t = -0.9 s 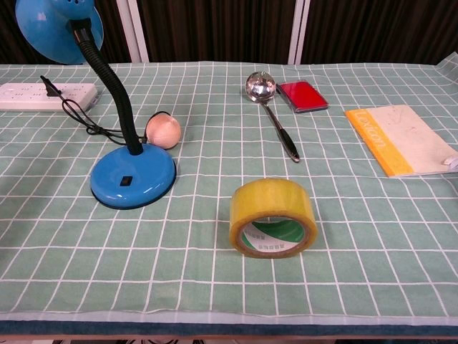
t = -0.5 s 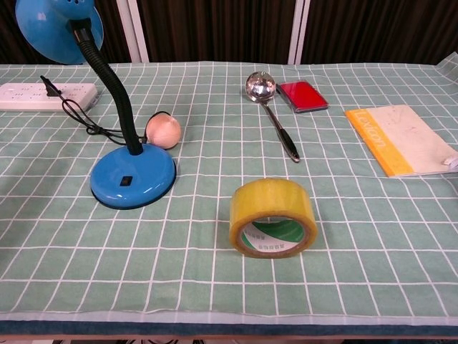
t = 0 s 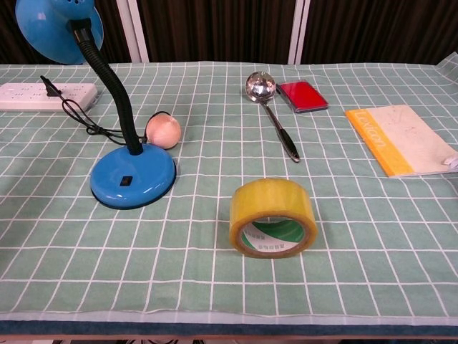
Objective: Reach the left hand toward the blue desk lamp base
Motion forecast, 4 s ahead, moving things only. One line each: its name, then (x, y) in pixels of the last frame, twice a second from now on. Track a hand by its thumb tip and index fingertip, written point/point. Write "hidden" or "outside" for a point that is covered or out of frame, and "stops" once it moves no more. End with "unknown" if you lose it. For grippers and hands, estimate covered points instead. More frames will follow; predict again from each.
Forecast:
left robot hand: outside outside (11, 127)/(28, 92) (59, 163)/(103, 144) (77, 181)/(119, 165) (86, 191)/(127, 177) (88, 195)/(129, 183) (86, 190)/(123, 182) (28, 131)/(55, 106)

